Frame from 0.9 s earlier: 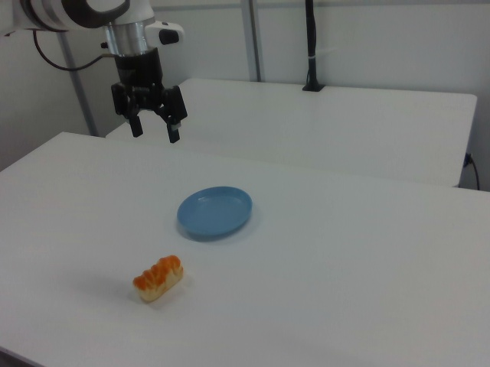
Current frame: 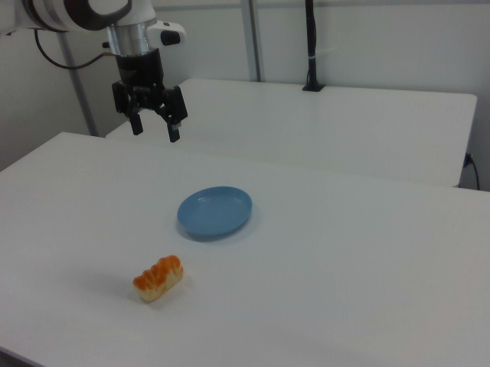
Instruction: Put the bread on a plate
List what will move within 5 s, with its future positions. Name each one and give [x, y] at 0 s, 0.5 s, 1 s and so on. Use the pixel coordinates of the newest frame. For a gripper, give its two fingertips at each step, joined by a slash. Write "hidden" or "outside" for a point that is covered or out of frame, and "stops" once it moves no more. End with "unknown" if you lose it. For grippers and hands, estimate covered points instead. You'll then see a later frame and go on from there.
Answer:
orange-topped bread roll: [158, 278] [158, 278] [158, 278] [158, 278] [158, 278] [159, 276] [160, 270] [175, 247] [198, 212] [210, 203] [215, 209]
gripper: [176, 141]/[143, 135] [178, 145]/[145, 139] [180, 149]/[147, 143] [181, 184]/[149, 177] [176, 244]/[145, 237] [175, 277]/[144, 271] [174, 287]/[153, 283] [189, 234]/[180, 233] [213, 200]/[203, 198] [228, 214]/[210, 210] [230, 192]/[205, 186]

